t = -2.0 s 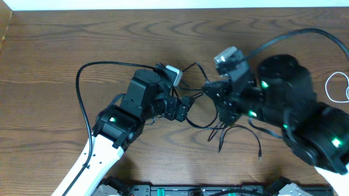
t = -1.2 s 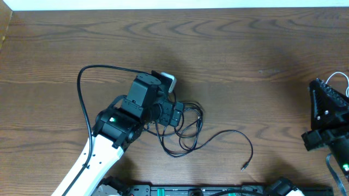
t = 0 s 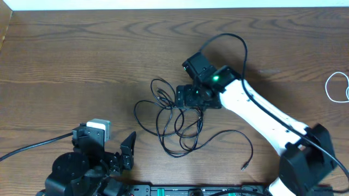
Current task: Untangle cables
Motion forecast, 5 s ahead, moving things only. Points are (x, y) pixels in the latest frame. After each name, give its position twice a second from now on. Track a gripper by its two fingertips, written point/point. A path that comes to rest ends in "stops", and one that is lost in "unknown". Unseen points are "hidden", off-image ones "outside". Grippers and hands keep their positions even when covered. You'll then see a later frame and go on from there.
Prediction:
black cable: (176, 124) (176, 124) (176, 124) (174, 122) (169, 109) (178, 110) (197, 120) (226, 129) (236, 133) (227, 133) (222, 134)
long black cable: (190, 131) (190, 131) (190, 131) (189, 126) (184, 105) (200, 101) (228, 109) (248, 113) (242, 106) (242, 91) (256, 86)
robot's left gripper: (104, 128)/(134, 134) (103, 131)/(134, 137) (103, 132)/(134, 137) (103, 132)/(134, 137) (105, 131)/(135, 137) (121, 113)/(150, 119) (137, 110)/(163, 115) (143, 110)/(168, 116) (178, 126)/(192, 144) (189, 128)/(202, 145) (204, 122)/(216, 141)
robot's right gripper: (179, 102)/(205, 105) (179, 109)/(199, 125) (187, 114)/(197, 122) (192, 116)/(192, 116) (180, 76)/(180, 76) (196, 65)/(196, 65) (298, 57)/(298, 57) (340, 56)/(340, 56) (214, 54)/(214, 54) (287, 5)/(287, 5) outside

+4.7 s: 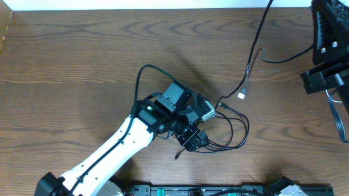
black cable: (222, 133) (222, 134) (225, 133) (225, 127) (198, 116) (168, 109) (146, 107) (151, 105) (161, 106) stops
long black cable: (246, 84) (262, 87) (278, 101) (284, 103) (267, 97) (246, 103) (232, 119) stops
robot's left gripper: (196, 126)/(208, 144) (207, 117)/(219, 136) (211, 106)/(226, 120) (200, 102)/(218, 110) (188, 103)/(189, 104) (142, 103)/(143, 102) (111, 106)/(112, 106) (140, 103)/(158, 105) (134, 105)/(155, 106) (110, 113)/(138, 111) (109, 128)/(138, 124)
robot's right gripper: outside outside outside outside outside outside outside (286, 41)/(322, 39) (211, 89)/(234, 77) (195, 93)/(207, 83) (185, 87)/(192, 73)

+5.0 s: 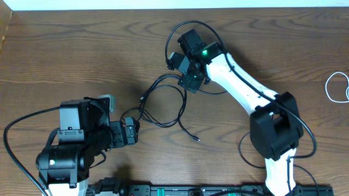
black cable: (161, 106) (161, 106) (161, 105) (165, 101) (184, 81) (214, 66) (217, 94) (217, 94) (217, 94) (217, 94) (213, 90)
long black cable: (232, 119) (232, 119) (232, 119) (233, 117) (242, 109) (254, 117) (234, 139) stops
robot's left gripper: (109, 128)/(138, 124) (109, 131)/(138, 128) (109, 134)/(138, 130) (109, 134)/(138, 130) (109, 135)/(138, 132) (109, 135)/(138, 132) (116, 134)/(143, 135) (118, 133)/(145, 136) stops
robot's right gripper: (185, 87)/(192, 73) (184, 89)/(189, 78) (185, 81)/(185, 81) (186, 79)/(186, 79) (204, 24)/(204, 24) (220, 16)/(220, 16) (201, 34)/(201, 34) (238, 62)/(238, 62) (236, 87)/(236, 87) (236, 98)/(237, 99) (227, 80)/(233, 84)

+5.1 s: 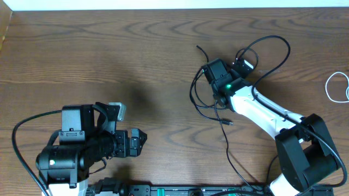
black cable: (212, 90) (212, 90) (211, 89) (201, 91) (200, 74) (194, 68) (177, 81) (176, 82) (175, 84) (179, 91) (205, 93)
long black cable: (234, 136) (234, 136) (234, 136) (229, 134) (231, 124) (229, 121) (219, 122) (218, 122) (218, 123) (222, 126) (237, 131)
robot's left gripper: (118, 135)/(145, 137) (118, 135)/(145, 137) (118, 135)/(145, 137) (118, 134)/(145, 137) (127, 122)/(152, 127) (147, 108)/(164, 122) (150, 99)/(164, 110) (153, 97)/(161, 104) (156, 96)/(158, 97) (155, 112)/(156, 112) (154, 114)/(154, 115)
robot's right gripper: (226, 77)/(232, 82) (228, 80)/(234, 84) (228, 84)/(229, 84) (216, 82)/(216, 82) (218, 39)/(218, 39) (199, 54)/(199, 54) (181, 67)/(181, 67) (179, 69)/(179, 69) (178, 71)/(178, 71) (202, 60)/(202, 60) (235, 61)/(235, 61)

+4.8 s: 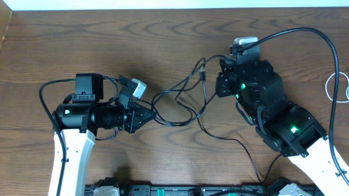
black cable: (185, 98) (245, 84) (232, 73) (193, 97) (174, 103) (171, 103) (170, 105) (169, 106) (170, 110) (172, 107) (174, 106)
long black cable: (226, 131) (259, 131) (254, 124) (234, 133) (225, 134) (223, 133) (223, 133) (222, 133) (222, 135) (223, 133) (225, 130)
robot's left gripper: (153, 114)/(154, 115) (149, 116)/(150, 116) (150, 114)/(151, 114) (155, 111)/(157, 113) (158, 107)/(170, 118) (152, 105)/(165, 114) (147, 101)/(162, 110) (150, 107)/(151, 107) (147, 109)/(148, 109) (155, 104)/(156, 104) (165, 83)/(166, 84)
robot's right gripper: (224, 60)/(224, 60) (283, 61)/(283, 61) (247, 44)/(247, 44) (195, 73)/(195, 73) (171, 96)/(171, 96) (170, 100)/(170, 100) (170, 102)/(170, 102) (185, 81)/(185, 81) (276, 68)/(276, 68) (239, 69)/(252, 69) (194, 111)/(212, 96)

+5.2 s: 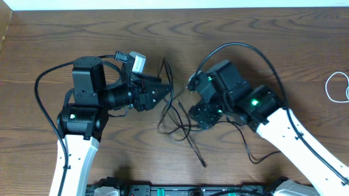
black cable: (174, 112) (159, 112) (157, 111) (157, 111) (157, 111) (157, 111) (157, 110) (158, 109) (175, 107) (188, 107) (190, 111)
long black cable: (225, 130) (218, 130) (217, 130) (217, 130) (217, 130) (217, 130) (217, 130) (217, 130) (222, 132) (227, 134) (228, 136)
robot's left gripper: (160, 80)/(171, 87) (122, 100)/(147, 98) (95, 107)/(123, 95) (93, 114)/(120, 101) (93, 116)/(120, 103) (94, 116)/(121, 103) (95, 116)/(121, 103) (94, 115)/(121, 103) (95, 114)/(122, 102) (112, 112)/(138, 103) (144, 99)/(164, 108)
robot's right gripper: (189, 115)/(204, 98) (179, 119)/(192, 99) (171, 121)/(181, 103) (156, 127)/(162, 110) (146, 127)/(151, 111) (148, 118)/(151, 109) (151, 114)/(154, 107) (155, 112)/(155, 112) (163, 85)/(163, 85) (190, 72)/(190, 72) (181, 90)/(181, 90)

